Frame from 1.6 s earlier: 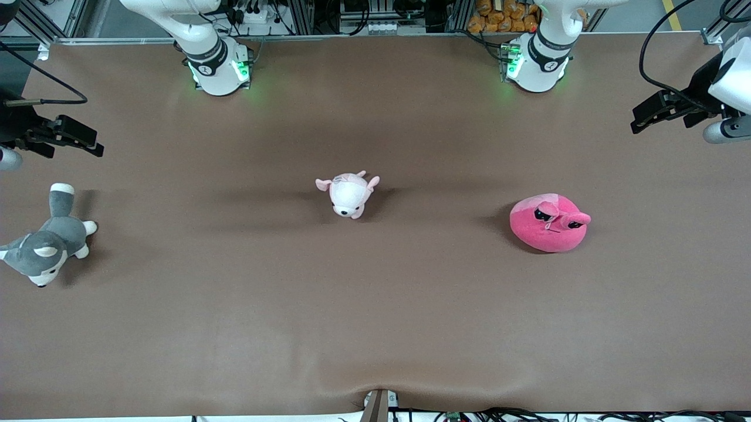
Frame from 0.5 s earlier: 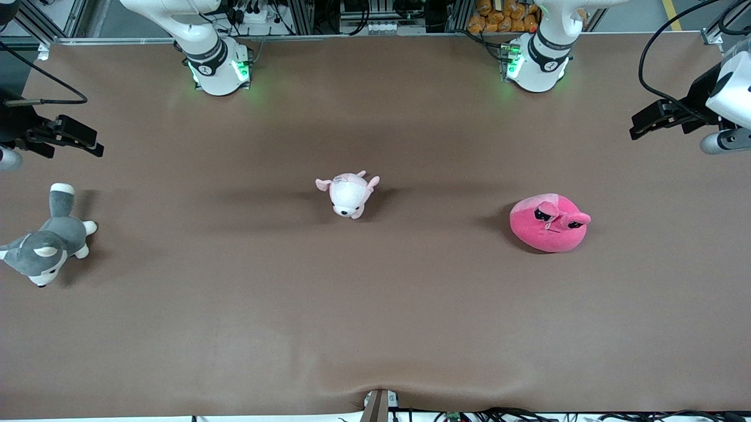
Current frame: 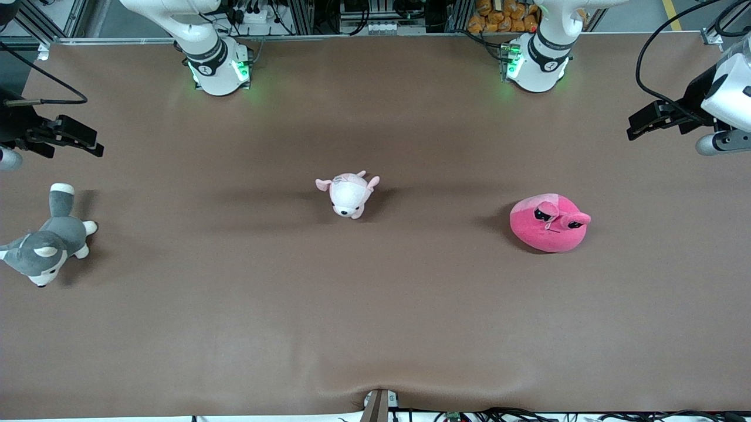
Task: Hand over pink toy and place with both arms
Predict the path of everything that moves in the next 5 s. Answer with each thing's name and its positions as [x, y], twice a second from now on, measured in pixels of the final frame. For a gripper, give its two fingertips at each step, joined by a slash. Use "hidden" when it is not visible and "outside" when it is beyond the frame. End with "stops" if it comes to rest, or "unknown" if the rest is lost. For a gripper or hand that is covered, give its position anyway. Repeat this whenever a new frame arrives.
robot's left gripper: [633, 139]/[682, 131] [631, 138]/[680, 131] [630, 140]/[678, 133] [631, 139]/[679, 132] [634, 148]/[683, 141] [643, 181]/[691, 173] [638, 204]/[685, 196] [636, 210]/[678, 195] [628, 218]/[656, 187] [642, 221]/[664, 186] [654, 225]/[676, 189]

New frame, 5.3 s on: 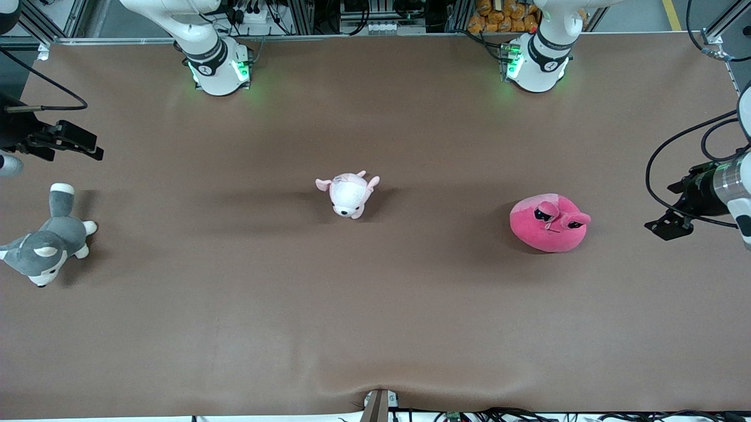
bright pink plush toy: [549, 223] [549, 223] [549, 223] [549, 223] [549, 223] [549, 223] [548, 222] [546, 222] [538, 231] [511, 231] [459, 226]
robot's left gripper: [653, 226]/[674, 191] [650, 230]/[656, 190] [626, 229]/[624, 190] [596, 230]/[597, 193] [582, 232]/[584, 197] [576, 230]/[578, 201] [568, 223]/[569, 207] [565, 218]/[565, 214] [558, 223]/[558, 219] [532, 222]/[531, 218] [482, 213]/[481, 208]
robot's right gripper: [54, 156]/[100, 155] [55, 156]/[100, 155] [56, 156]/[101, 155] [56, 156]/[101, 155] [56, 156]/[101, 155] [56, 156]/[101, 155] [56, 156]/[100, 155] [56, 156]/[101, 155] [57, 157]/[102, 156] [78, 174]/[120, 178] [115, 186]/[150, 189]

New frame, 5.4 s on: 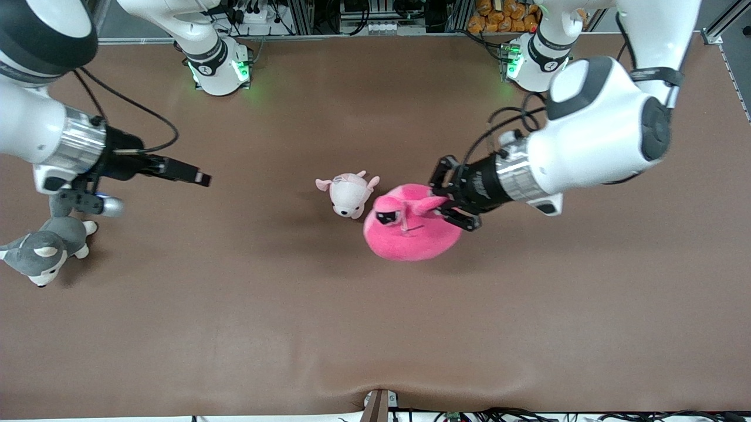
bright pink plush toy: [412, 223] [392, 218] [372, 213] [352, 208] [351, 209] [328, 214] [288, 219] [244, 216] [203, 211] stops
robot's left gripper: [421, 206]/[419, 201] [373, 195]/[371, 190] [359, 192]/[357, 187] [355, 190]/[352, 185] [355, 190]/[352, 185] [355, 192]/[352, 187] [377, 214]/[361, 179] [446, 233]/[432, 185] [485, 244]/[485, 199] [503, 236]/[523, 202] [544, 210]/[578, 187]
robot's right gripper: [181, 176]/[210, 181] [243, 177]/[260, 197] [272, 180]/[276, 213] [308, 182]/[315, 217] [326, 186]/[331, 208] [320, 195]/[321, 200] [278, 200]/[279, 204] [225, 197]/[226, 202] [174, 191]/[174, 195] [167, 198]/[168, 202] [172, 197]/[174, 204]

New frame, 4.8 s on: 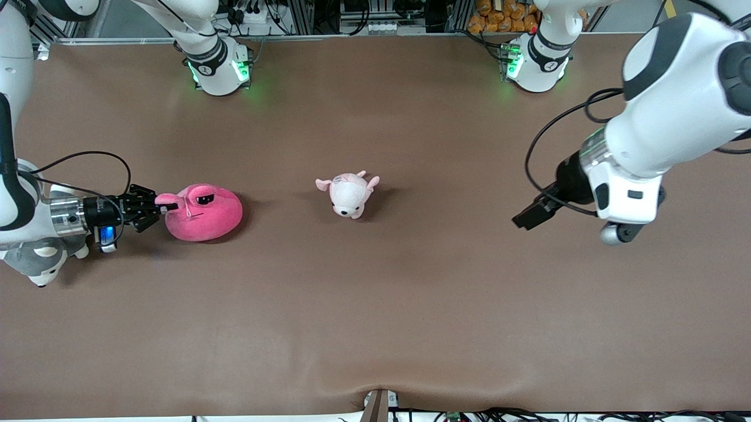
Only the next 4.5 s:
robot's left gripper: [520, 224]/[547, 196] [577, 189]/[618, 171] [633, 151]/[681, 140] [633, 130]/[681, 120] [635, 136]/[682, 127] [634, 141]/[680, 132] [632, 141]/[679, 133] [645, 139]/[695, 132] stops
robot's right gripper: [176, 200]/[176, 204] [160, 194]/[164, 210] [121, 208]/[135, 222] [94, 214]/[127, 213] [61, 181]/[104, 175] [46, 157]/[88, 151] [54, 151]/[98, 149] [47, 153]/[93, 152] stops

